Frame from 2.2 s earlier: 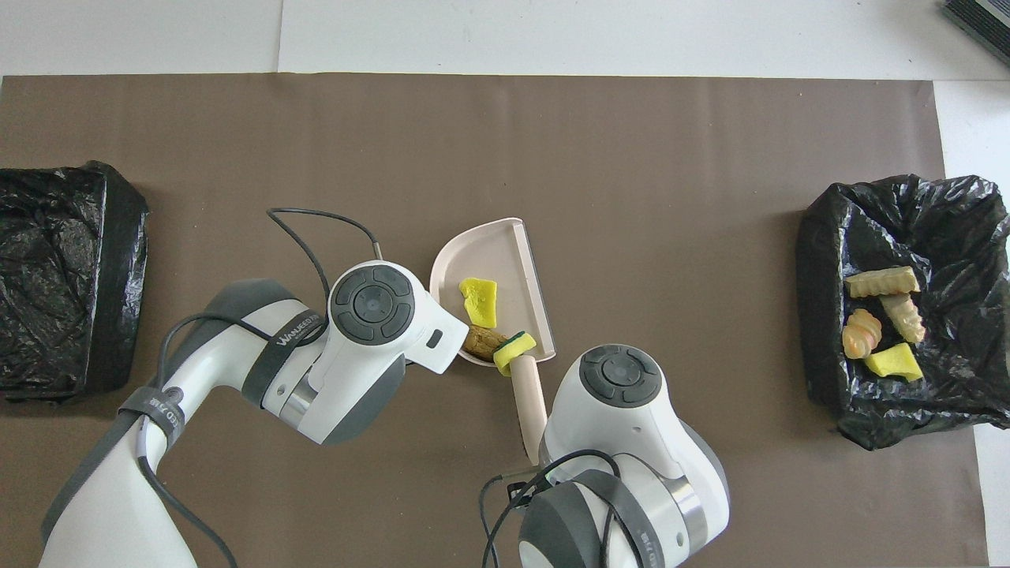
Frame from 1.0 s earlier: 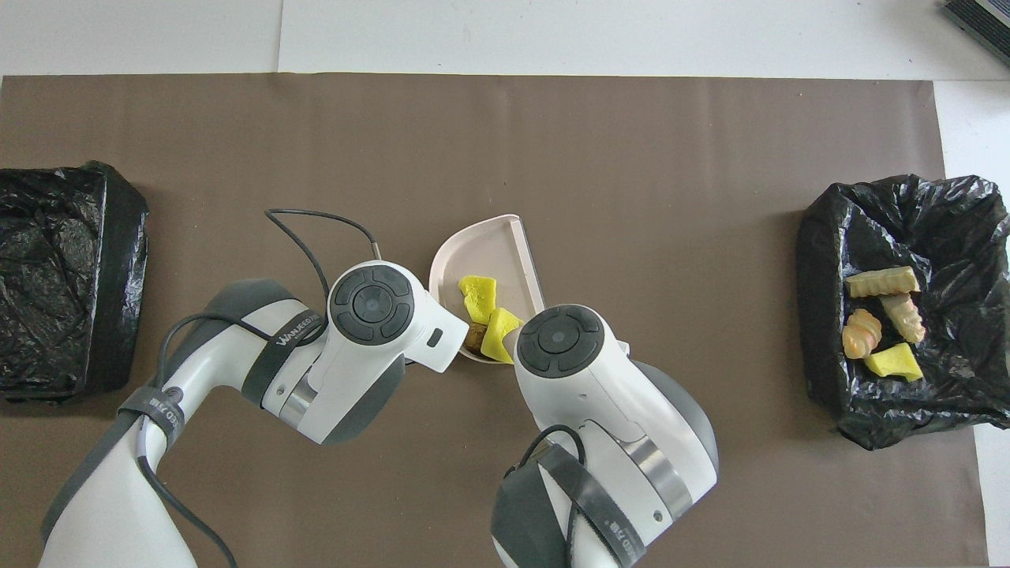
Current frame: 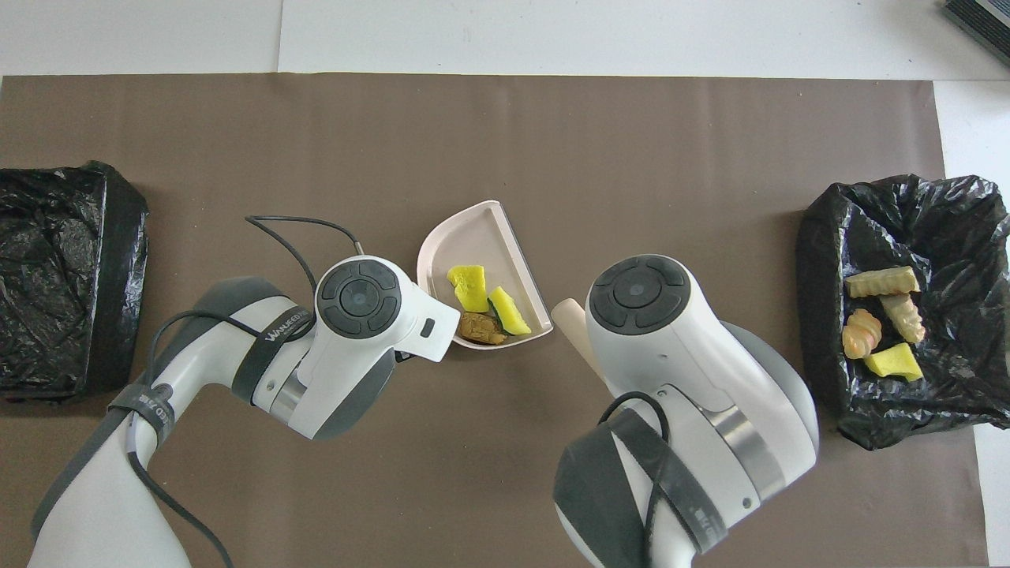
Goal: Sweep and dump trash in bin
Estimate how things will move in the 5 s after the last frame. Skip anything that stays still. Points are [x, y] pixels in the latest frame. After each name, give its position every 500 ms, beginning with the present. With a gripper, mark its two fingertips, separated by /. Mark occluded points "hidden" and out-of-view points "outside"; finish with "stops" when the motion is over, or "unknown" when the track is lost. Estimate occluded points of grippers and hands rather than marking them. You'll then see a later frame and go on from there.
beige dustpan: [472, 281] [436, 249] [280, 227] [108, 243] hidden hidden hidden hidden [3, 271] [167, 234] [320, 204]
beige hand brush: [612, 380] [598, 446] [557, 478] stops
yellow sponge scrap: [469, 286] [429, 254] [279, 235] [93, 258] hidden hidden hidden [8, 308] hidden hidden hidden
yellow and green sponge scrap: [508, 311] [472, 279] [326, 260] [141, 280] [14, 304] [2, 320] [40, 315] [66, 308] [66, 308] hidden hidden
brown food nugget: [480, 328] [442, 297] [290, 282] [104, 308] hidden hidden hidden [54, 357] [55, 357] hidden hidden
robot's left gripper: [399, 321]/[391, 302] [360, 293]/[351, 274] [183, 278]/[173, 256] outside outside outside outside outside outside [59, 297]/[41, 277] [266, 290]/[245, 277]
robot's right gripper: [678, 432]/[662, 444] [623, 522]/[603, 524] [573, 552]/[554, 551] [566, 543]/[548, 542] [557, 536]/[535, 536] [564, 516]/[508, 516] [618, 394]/[551, 391] [759, 306]/[680, 293] [929, 288]/[835, 263] [1002, 288]/[905, 267] outside/[927, 274]

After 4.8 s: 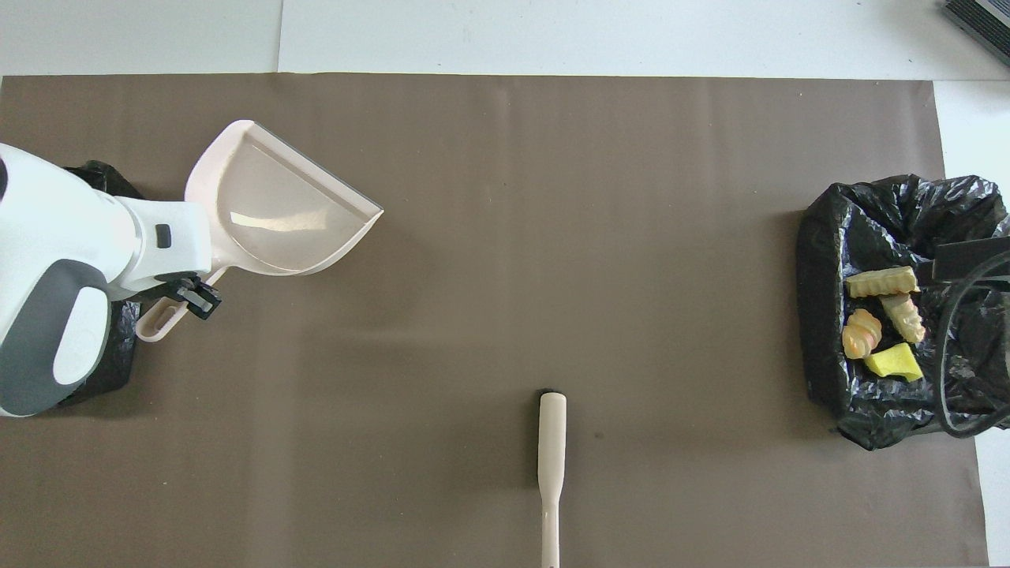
beige dustpan: [268, 211] [397, 193] [498, 171] [512, 190] [533, 201] [538, 202] stops
robot's left gripper: [202, 293]/[182, 278] [367, 281]/[345, 271] [486, 260]/[464, 255] [513, 267]/[491, 265] [539, 278]/[519, 277] [550, 275]/[530, 276] [562, 268]/[511, 271] [470, 241]/[404, 238] [238, 249]/[153, 232] [123, 259]/[29, 232] [128, 261]/[33, 242]
robot's right gripper: outside/[926, 272] outside/[938, 274] outside/[916, 289] outside/[917, 310] stops

